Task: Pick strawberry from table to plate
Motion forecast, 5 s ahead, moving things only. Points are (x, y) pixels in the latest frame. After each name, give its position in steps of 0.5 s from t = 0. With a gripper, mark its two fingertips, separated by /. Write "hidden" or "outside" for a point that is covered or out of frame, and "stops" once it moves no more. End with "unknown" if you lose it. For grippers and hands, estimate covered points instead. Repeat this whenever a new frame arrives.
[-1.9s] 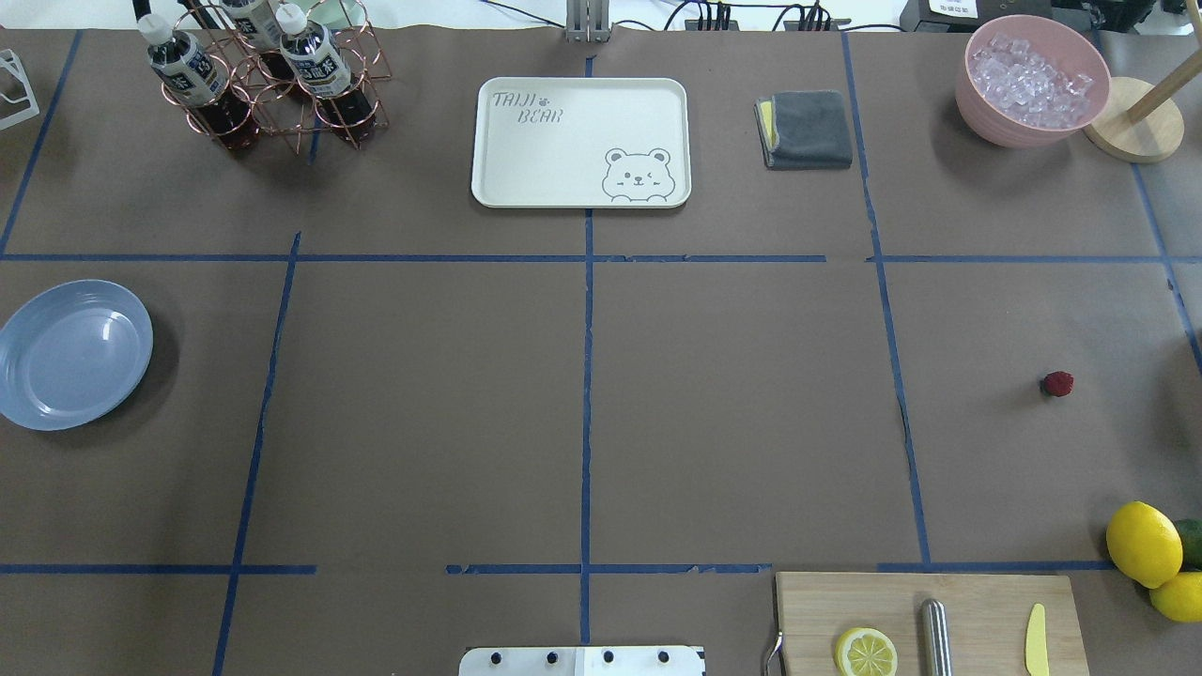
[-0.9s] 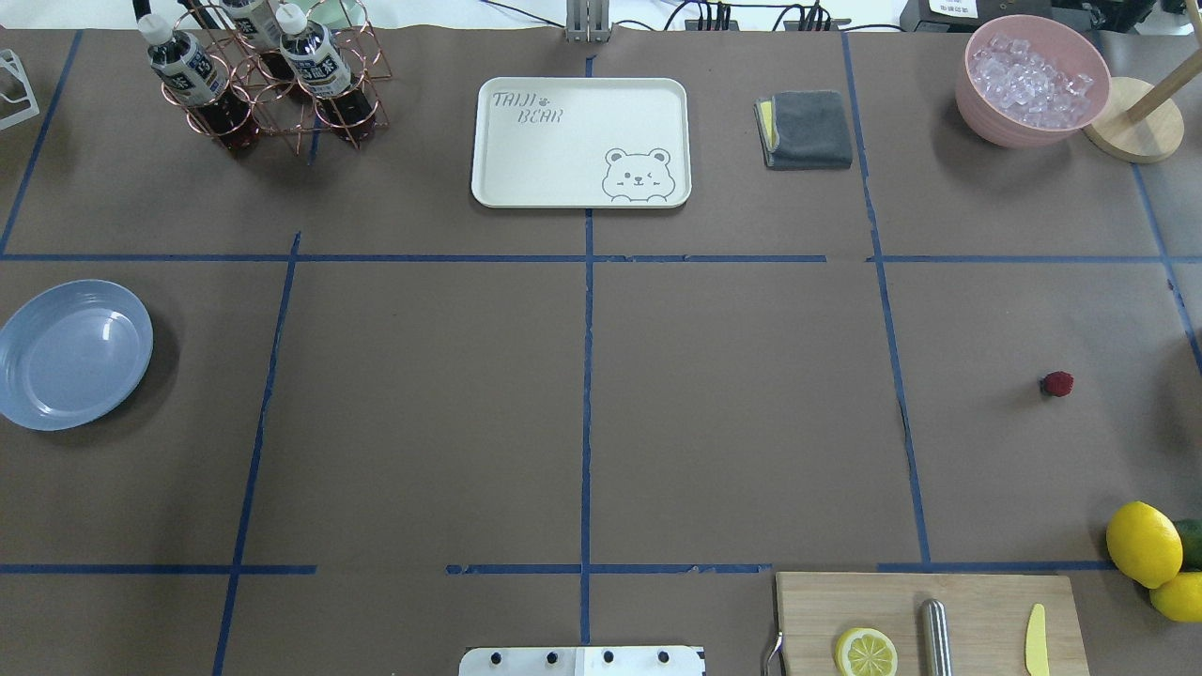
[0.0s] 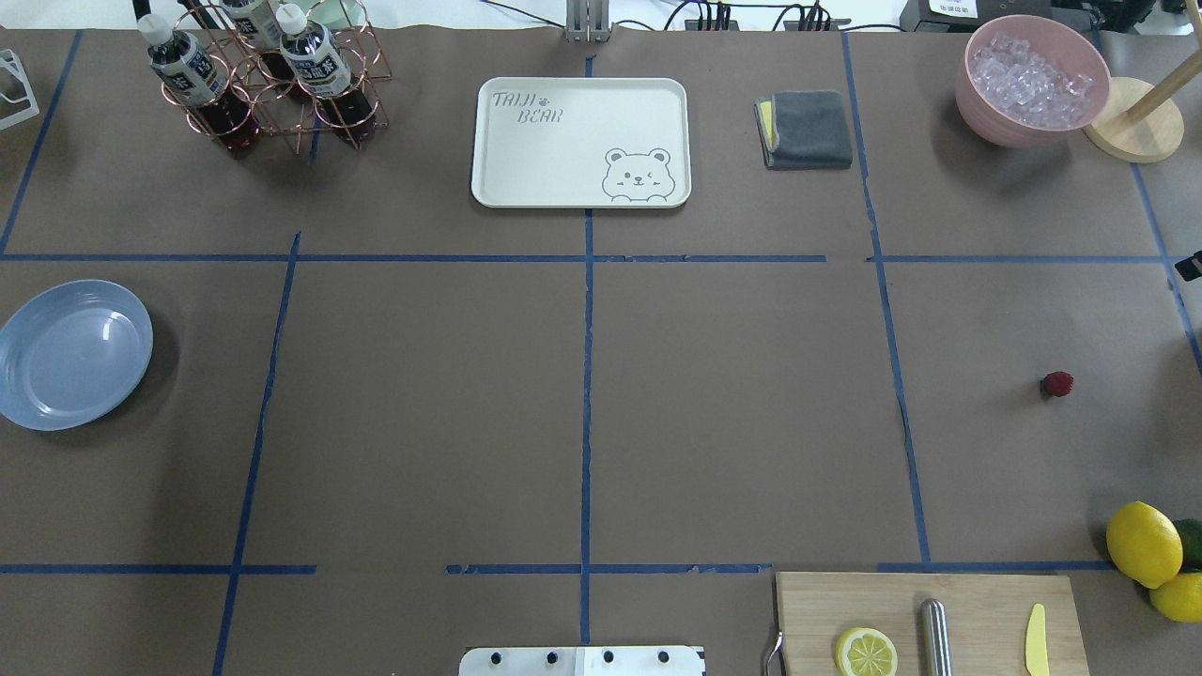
blue plate: (73, 353) (73, 353) (73, 353) (73, 353) (66, 360) (113, 352) (358, 327) (497, 328) (555, 350) (597, 368) (590, 372)
robot's left gripper: outside outside outside outside/(13, 339) (1, 346)/(11, 349) (47, 328)/(50, 328) (239, 292)/(242, 292) (475, 333)/(478, 333) (524, 352)/(527, 352) stops

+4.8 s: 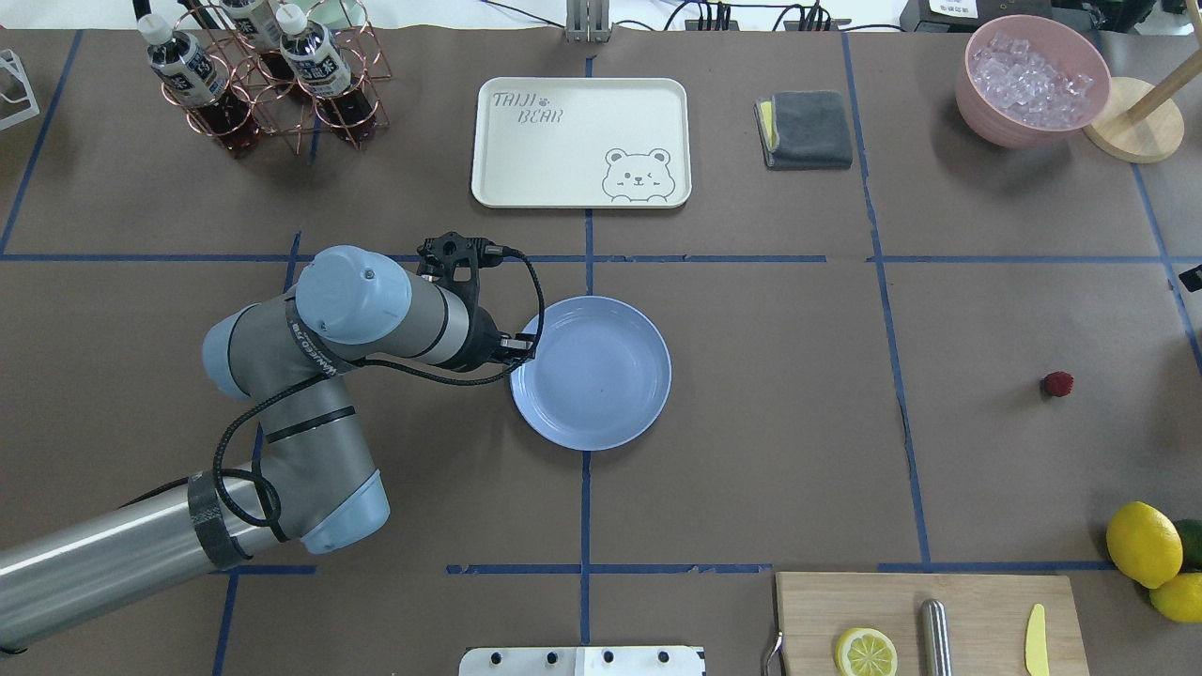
red strawberry: (1057, 383) (1057, 383) (1057, 383) (1057, 383) (1057, 383) (1057, 383) hidden hidden hidden hidden (902, 344)
robot's left gripper: (518, 357)/(522, 357) (492, 343)/(528, 348) (317, 236)/(379, 260) outside/(41, 141) outside outside outside stops
robot's right gripper: (1182, 283)/outside (1182, 281)/outside (1157, 267)/outside (1103, 260)/(1171, 247) (1063, 275)/(1132, 267) (1027, 329)/(1099, 321) (1032, 363)/(1098, 352) (1024, 382)/(1087, 367) (1025, 385)/(1071, 373) (1011, 376)/(1033, 370) (885, 338)/(908, 333)

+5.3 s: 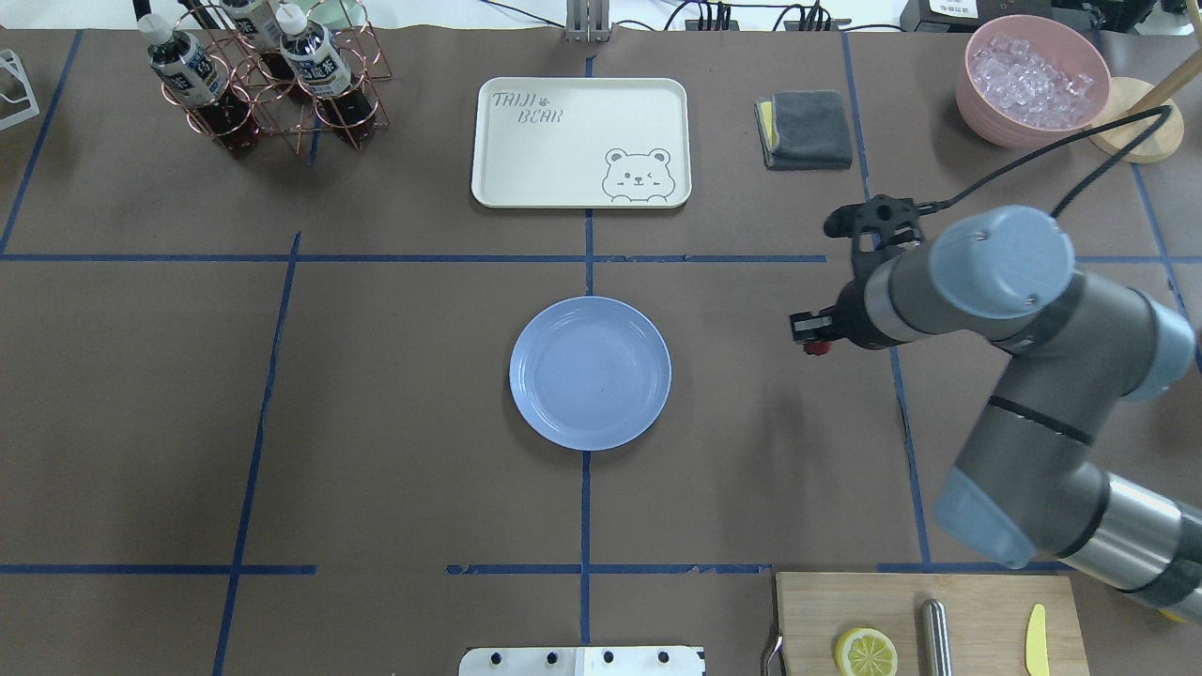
red strawberry: (815, 344) hidden hidden hidden hidden hidden hidden (595, 374) stops
robot's right gripper: (802, 337)/(826, 333) (643, 363)/(669, 361) (588, 373)/(612, 372) (575, 370)/(600, 370) (577, 369)/(602, 369) (572, 367)/(606, 369) (555, 350)/(626, 353) (671, 246)/(744, 243) (956, 187)/(1028, 168) outside outside

